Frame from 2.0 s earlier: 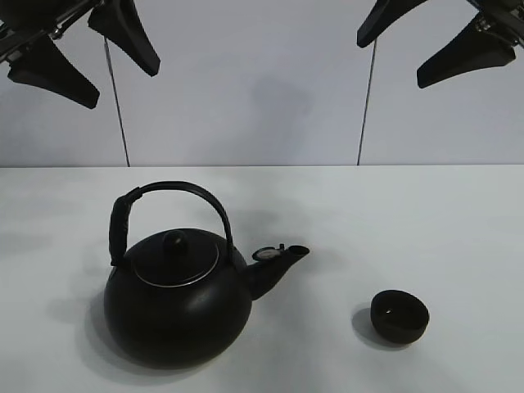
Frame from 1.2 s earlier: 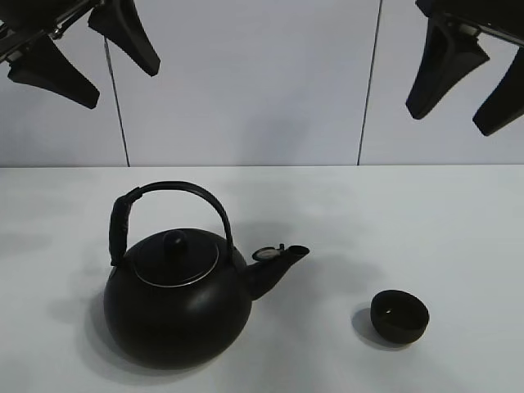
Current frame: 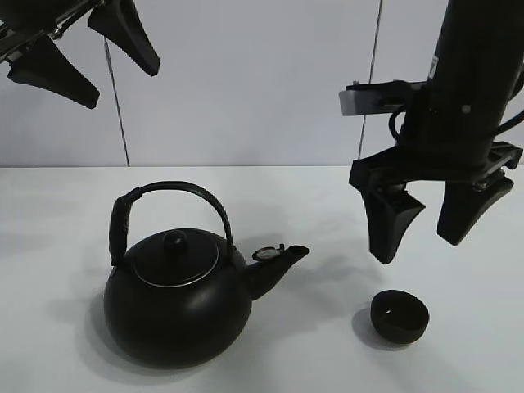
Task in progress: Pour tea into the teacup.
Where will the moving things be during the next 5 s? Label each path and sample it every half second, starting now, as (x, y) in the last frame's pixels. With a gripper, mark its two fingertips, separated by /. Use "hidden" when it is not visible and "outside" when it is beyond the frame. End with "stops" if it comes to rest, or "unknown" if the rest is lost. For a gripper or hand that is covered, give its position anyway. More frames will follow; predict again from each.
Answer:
small black teacup: (400, 317) (400, 317) (400, 317) (400, 317) (399, 317) (394, 308) (381, 279) (368, 267) (354, 260) (351, 259) (357, 251)
right gripper: (384, 262)/(452, 243) (377, 283)/(445, 262) (377, 296)/(445, 270) (376, 328)/(444, 294) (365, 342)/(430, 313) (360, 328)/(415, 304) (352, 297)/(400, 280) (338, 282)/(386, 270) (324, 273)/(372, 265) (321, 269)/(373, 266) (327, 258)/(382, 260)

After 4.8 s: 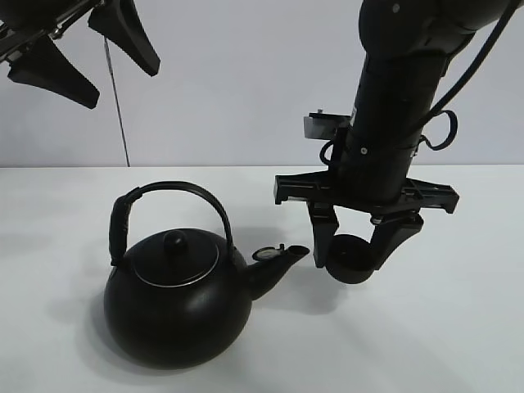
small black teacup: (350, 259) (363, 243) (329, 248) (307, 255) (308, 262) stops
right gripper: (319, 267)/(375, 269) (334, 250)/(387, 252) (301, 252)/(352, 258) (281, 257)/(329, 265) (284, 262)/(331, 272) (287, 262)/(332, 270) (285, 260)/(331, 269) (284, 260)/(331, 269) (284, 260)/(331, 269) (278, 260)/(335, 268) (269, 248)/(335, 254)

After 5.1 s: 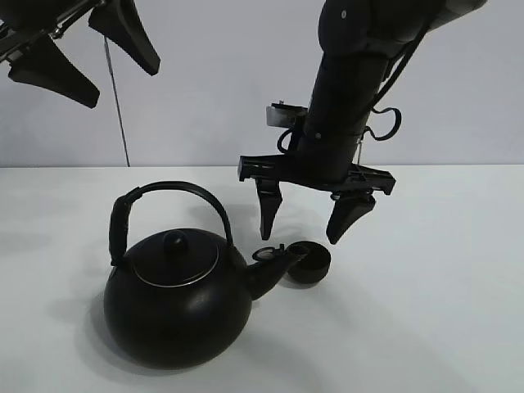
left gripper: (94, 104)/(156, 71) (94, 104)/(156, 71) (94, 104)/(156, 71) (94, 104)/(156, 71) (94, 104)/(156, 71) (94, 104)/(156, 71) (94, 104)/(156, 71) (94, 104)/(156, 71) (95, 100)/(156, 67) (84, 107)/(145, 81) (65, 124)/(128, 106)
right gripper: (265, 239)/(332, 243) (277, 194)/(345, 193) (321, 108)/(395, 109) (403, 117)/(486, 125) (424, 114)/(508, 127) (422, 112)/(505, 127) (410, 105)/(493, 125) (397, 98)/(478, 123) (392, 95)/(473, 121) stops

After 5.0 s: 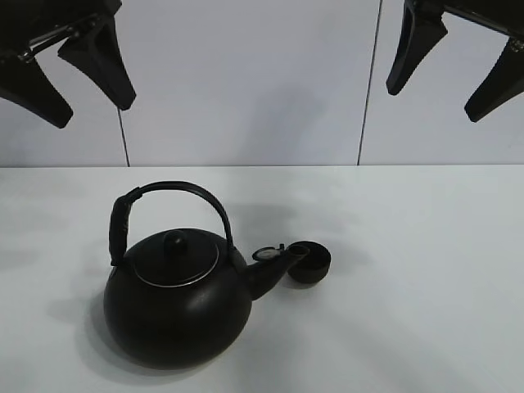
left gripper: (65, 124)/(128, 106) (36, 102)/(97, 88) (1, 46)/(49, 29) (10, 101)/(54, 105) (41, 154)/(88, 159) (72, 206)/(122, 213) (82, 212)/(146, 232) (83, 214)/(150, 230) (83, 215)/(150, 228) (87, 214)/(152, 227) (115, 207)/(171, 221)

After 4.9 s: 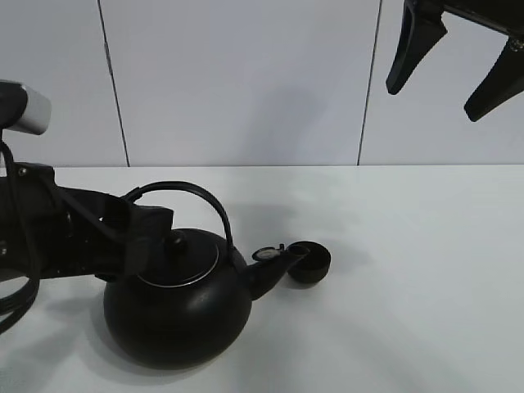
black teapot: (185, 285) (185, 285) (185, 285) (185, 285) (185, 285) (182, 284) (169, 286) (159, 273) (177, 229) (192, 211) (207, 202)
left gripper: (116, 206)/(173, 219) (106, 210)/(162, 227) (101, 211)/(154, 230) (110, 208)/(154, 220) (110, 214)/(151, 229) (131, 211)/(156, 220) (137, 218)/(147, 254) (127, 203)/(139, 232) (145, 160)/(167, 185) (167, 142)/(193, 168) (187, 136)/(211, 165)

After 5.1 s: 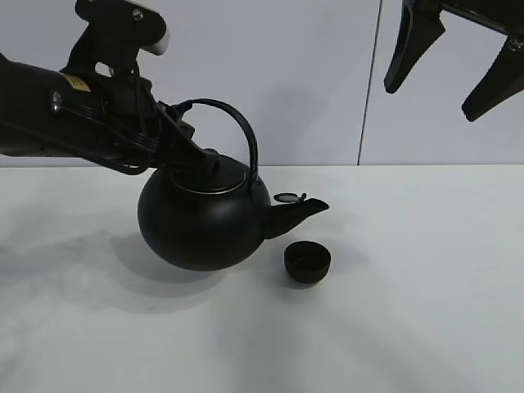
black teapot: (211, 200) (207, 211) (210, 210) (209, 210) (212, 195) (196, 192) (197, 193) (195, 194) (193, 195) (194, 197) (202, 198)
left gripper: (192, 134)/(215, 165) (191, 147)/(212, 176) (195, 147)/(217, 175) (197, 147)/(218, 179) (203, 132)/(221, 165) (187, 130)/(205, 162) (188, 131)/(206, 164) (188, 132)/(205, 166) (188, 133)/(204, 168) (189, 134)/(204, 170) (190, 134)/(211, 164)

